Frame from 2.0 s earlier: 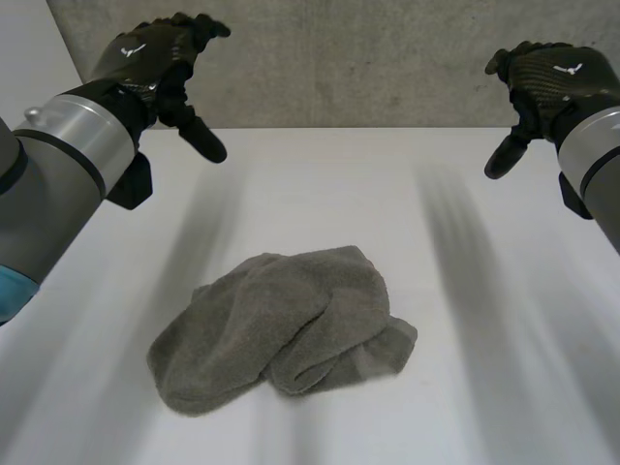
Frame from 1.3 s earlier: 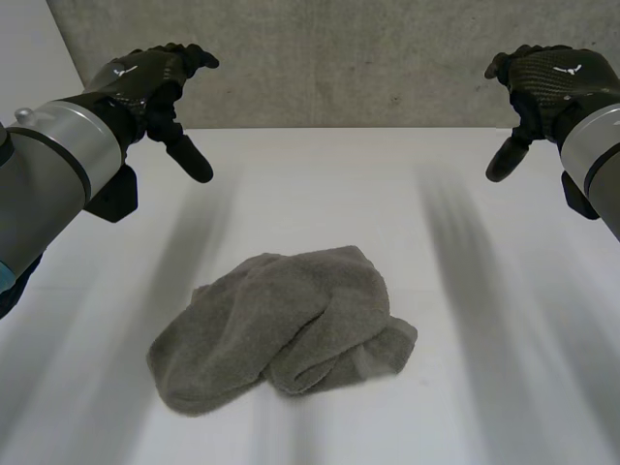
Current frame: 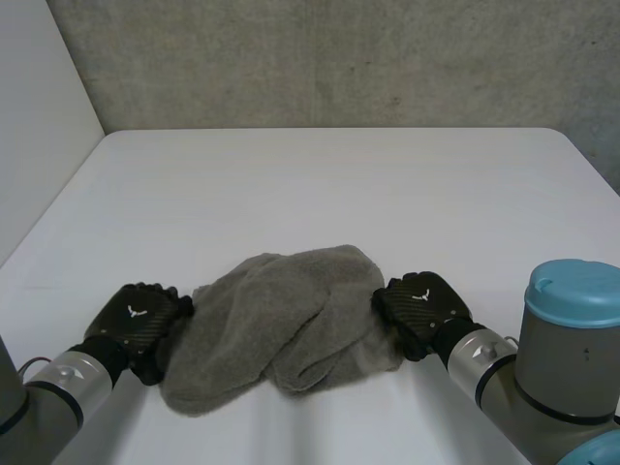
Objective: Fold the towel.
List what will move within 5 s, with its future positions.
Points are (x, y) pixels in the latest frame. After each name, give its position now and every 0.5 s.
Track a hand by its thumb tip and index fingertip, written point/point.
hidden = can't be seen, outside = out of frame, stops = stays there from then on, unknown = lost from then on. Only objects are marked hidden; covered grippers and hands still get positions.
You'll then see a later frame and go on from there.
gray towel: (282, 325) (291, 319) (305, 301) (364, 250) (346, 264) (343, 266) (340, 269) (332, 267) (323, 265) (320, 264) (333, 225)
left robot hand: (155, 377)/(189, 310) (159, 354)/(186, 308) (157, 314)/(178, 276) (164, 216)/(180, 179) (220, 219)/(236, 177) (237, 246)/(251, 201) (254, 272)/(267, 224) (230, 263)/(242, 219) (195, 245)/(206, 208) (183, 239)/(194, 208) (142, 161)/(149, 126)
right robot hand: (411, 354)/(378, 304) (417, 346)/(388, 305) (434, 301)/(413, 266) (514, 165)/(495, 134) (470, 192)/(460, 154) (450, 237)/(437, 190) (431, 283)/(415, 226) (431, 278)/(417, 230) (436, 261)/(424, 225) (447, 250)/(436, 219) (497, 181)/(481, 148)

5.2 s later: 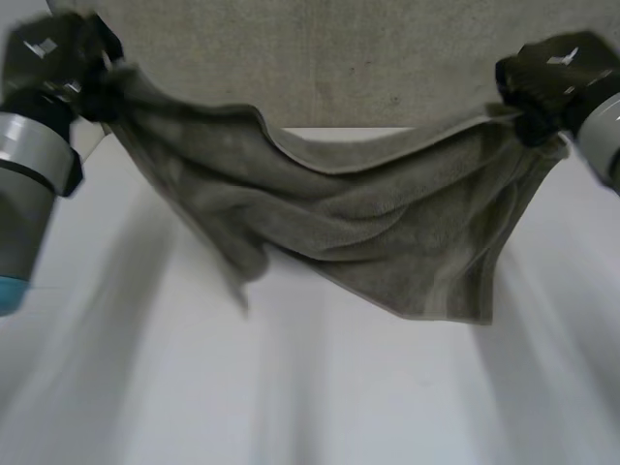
gray towel: (341, 199) (327, 206) (313, 213) (306, 224) (307, 242) (309, 255) (311, 262) (324, 234) (334, 233) (327, 180) (320, 102)
left robot hand: (113, 108)/(118, 70) (117, 141)/(125, 112) (122, 175)/(132, 155) (127, 217)/(144, 193) (134, 271)/(162, 224) (135, 302)/(164, 254) (128, 301)/(144, 280) (101, 254)/(117, 236) (97, 217)/(111, 195) (126, 232)/(138, 205) outside
right robot hand: (526, 137)/(508, 102) (505, 187)/(481, 155) (484, 238)/(455, 208) (473, 280)/(440, 249) (477, 310)/(443, 273) (484, 331)/(452, 289) (499, 336)/(469, 296) (555, 260)/(530, 219) (577, 193)/(556, 160) (537, 218)/(511, 198) outside

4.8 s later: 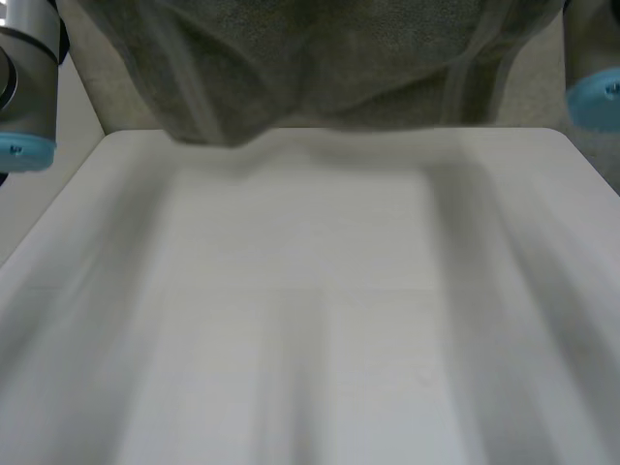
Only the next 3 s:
gray towel: (318, 39) (324, 198) (343, 256) (339, 257) (336, 248) stops
left robot hand: outside (147, 273)/(160, 255) (99, 260)/(114, 234) (154, 233)/(165, 208) (171, 229)/(187, 158) (174, 221)/(176, 136) (177, 213)/(166, 114)
right robot hand: outside (513, 282)/(481, 251) (608, 250)/(573, 216) (521, 220)/(505, 194) (495, 211)/(472, 151) (509, 243)/(488, 198) (522, 275)/(505, 244)

